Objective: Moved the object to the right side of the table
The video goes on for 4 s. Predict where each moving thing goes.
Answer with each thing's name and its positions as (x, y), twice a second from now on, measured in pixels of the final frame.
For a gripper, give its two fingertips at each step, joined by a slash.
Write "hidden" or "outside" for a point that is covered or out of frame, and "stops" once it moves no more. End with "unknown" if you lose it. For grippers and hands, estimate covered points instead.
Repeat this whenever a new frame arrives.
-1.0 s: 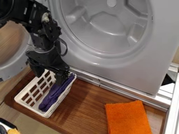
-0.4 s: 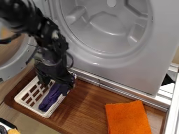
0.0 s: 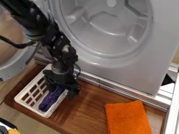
white plastic basket: (46, 91) (50, 90) (54, 89) (59, 88) (77, 94) (99, 102) (120, 110) (123, 111) (124, 111)
purple cloth: (56, 93) (61, 91) (66, 90) (71, 89) (89, 96) (110, 106) (131, 115) (132, 116) (134, 116)
black robot gripper: (52, 91)/(70, 100) (58, 91)/(73, 98) (64, 90)/(75, 96) (71, 90)/(78, 94) (89, 97)/(97, 102) (111, 107)/(119, 112) (133, 116)/(142, 123) (128, 113)/(149, 125) (128, 108)/(151, 124)

